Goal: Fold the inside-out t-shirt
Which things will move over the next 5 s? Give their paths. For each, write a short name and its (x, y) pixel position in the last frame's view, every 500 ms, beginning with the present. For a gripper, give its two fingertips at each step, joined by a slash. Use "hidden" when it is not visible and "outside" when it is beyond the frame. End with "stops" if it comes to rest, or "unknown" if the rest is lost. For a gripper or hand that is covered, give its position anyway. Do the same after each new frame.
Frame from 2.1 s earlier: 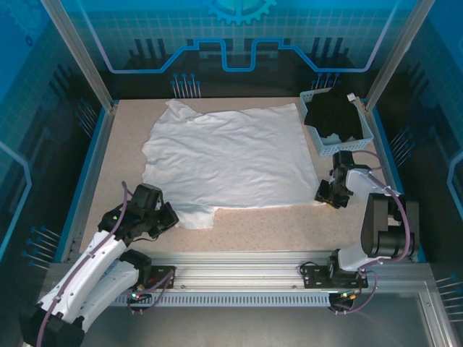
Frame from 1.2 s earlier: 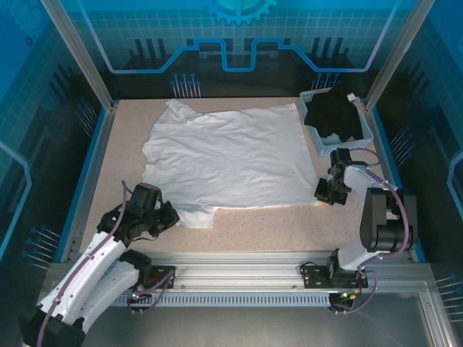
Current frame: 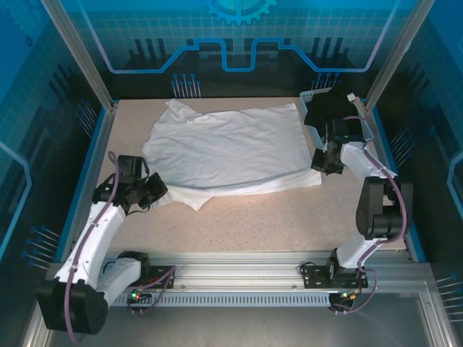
white t-shirt: (224, 153) (224, 150) (224, 147) (224, 146) (227, 150) (232, 159) (237, 166) stops
robot's left gripper: (164, 190)/(164, 189) (164, 171)/(164, 171) (166, 150)/(166, 150) (160, 146)/(165, 141) (166, 165)/(174, 156) (171, 178)/(178, 169) (174, 201)/(184, 193) (165, 196)/(174, 186) (165, 201)/(174, 191) (165, 200)/(173, 191) (162, 193)/(172, 184)
robot's right gripper: (319, 169)/(319, 169) (313, 161)/(314, 161) (307, 148)/(309, 148) (304, 149)/(310, 149) (288, 156)/(295, 155) (293, 171)/(301, 170) (307, 194)/(316, 193) (211, 192)/(219, 179) (200, 191)/(202, 188) (236, 153)/(242, 152) (247, 166)/(256, 165)

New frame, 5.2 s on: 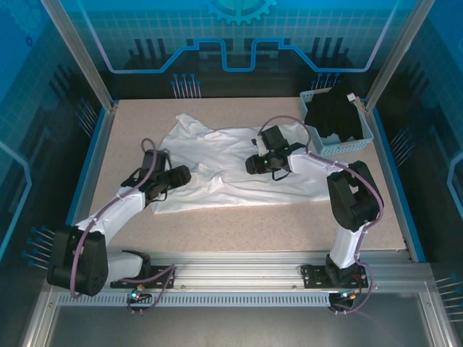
white t-shirt: (237, 168) (237, 168) (237, 168) (237, 168) (237, 168) (237, 168) (233, 180) (232, 182) (231, 181) (231, 183) (231, 190)
robot's left gripper: (171, 179)/(186, 174) (180, 170)/(198, 174) (185, 169)/(192, 172) (183, 153)/(187, 154) (173, 157)/(189, 159) (179, 188)/(193, 182) (169, 204)/(183, 196) (181, 182)/(194, 174) (180, 167)/(193, 160) (168, 169)/(180, 159) (165, 192)/(177, 182)
robot's right gripper: (249, 168)/(258, 166) (251, 168)/(260, 167) (253, 170)/(262, 168) (253, 170)/(262, 169) (264, 173)/(275, 171) (292, 184)/(308, 187) (291, 202)/(305, 206) (287, 194)/(301, 198) (289, 175)/(304, 176) (283, 176)/(297, 177) (284, 193)/(298, 194)

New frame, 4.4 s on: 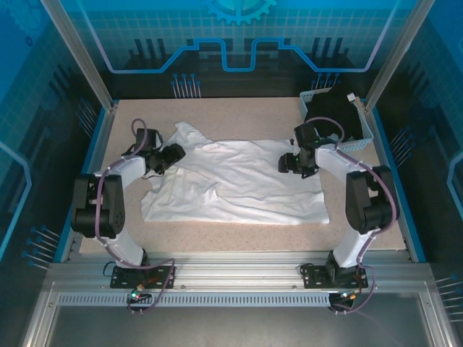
white t-shirt: (231, 181) (231, 188) (231, 194) stops
robot's left gripper: (170, 164)/(182, 154) (166, 186)/(178, 176) (158, 172)/(171, 161) (159, 163)/(171, 152) (159, 163)/(171, 152) (160, 163)/(172, 153) (163, 141)/(175, 134) (167, 140)/(177, 137) (172, 139)/(176, 138) (174, 137)/(175, 137) (165, 139)/(165, 139)
robot's right gripper: (283, 169)/(297, 170) (283, 188)/(297, 189) (289, 173)/(304, 174) (298, 150)/(312, 149) (304, 149)/(316, 149) (305, 151)/(309, 150) (307, 150)/(307, 150) (307, 150)/(307, 150) (307, 150)/(307, 150) (308, 149)/(308, 149) (314, 150)/(314, 150)

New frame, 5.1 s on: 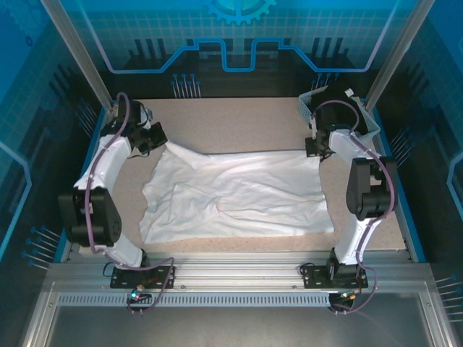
white t-shirt: (232, 194) (233, 201) (234, 206) stops
robot's left gripper: (164, 140)/(165, 140) (159, 158)/(159, 158) (156, 180)/(156, 180) (158, 199)/(158, 198) (159, 200)/(159, 200) (160, 199)/(160, 199) (160, 199)/(160, 199) (160, 199)/(160, 199) (160, 200)/(161, 199) (153, 206)/(159, 200) (171, 192)/(179, 186)
robot's right gripper: (315, 151)/(315, 151) (316, 165)/(316, 165) (322, 176)/(323, 176) (324, 190)/(325, 190) (253, 191)/(268, 181) (187, 216)/(199, 195) (182, 205)/(196, 186) (197, 195)/(204, 186) (204, 202)/(205, 201) (206, 220)/(208, 213) (211, 202)/(215, 195)

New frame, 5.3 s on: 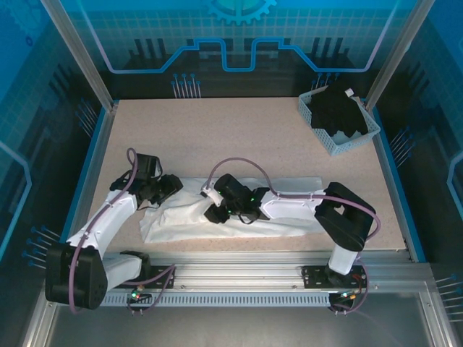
robot's left gripper: (170, 193)/(179, 187) (169, 193)/(178, 187) (167, 192)/(177, 186) (170, 196)/(180, 190) (167, 196)/(177, 189) (167, 195)/(177, 188) (160, 191)/(175, 180) (142, 204)/(161, 187) (155, 210)/(171, 195) (174, 211)/(182, 205) (175, 201)/(176, 201)
robot's right gripper: (207, 213)/(213, 207) (209, 220)/(210, 218) (209, 221)/(209, 221) (217, 215)/(219, 212) (188, 229)/(192, 219) (178, 227)/(181, 221) (185, 228)/(189, 219) (196, 216)/(203, 204) (200, 212)/(208, 201) (200, 212)/(208, 201) (205, 209)/(214, 199)

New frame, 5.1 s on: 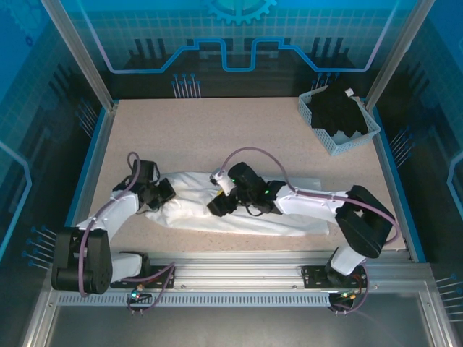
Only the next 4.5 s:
white t-shirt: (236, 205) (209, 190) (206, 186) (221, 190) (228, 190) (228, 190) (228, 190) (231, 190) (242, 195) (262, 204)
robot's left gripper: (172, 195)/(172, 194) (130, 155)/(131, 155) (176, 165)/(176, 165) (229, 175)/(230, 175) (264, 185)/(274, 184) (227, 179)/(242, 174) (241, 203)/(257, 199) (267, 208)/(281, 210) (198, 170)/(213, 162) (216, 213)/(231, 211)
robot's right gripper: (209, 205)/(219, 195) (245, 186)/(257, 180) (265, 184)/(279, 179) (276, 186)/(291, 183) (288, 186)/(304, 186) (279, 184)/(296, 184) (258, 183)/(274, 180) (286, 168)/(297, 170) (255, 194)/(268, 193) (265, 189)/(279, 189)

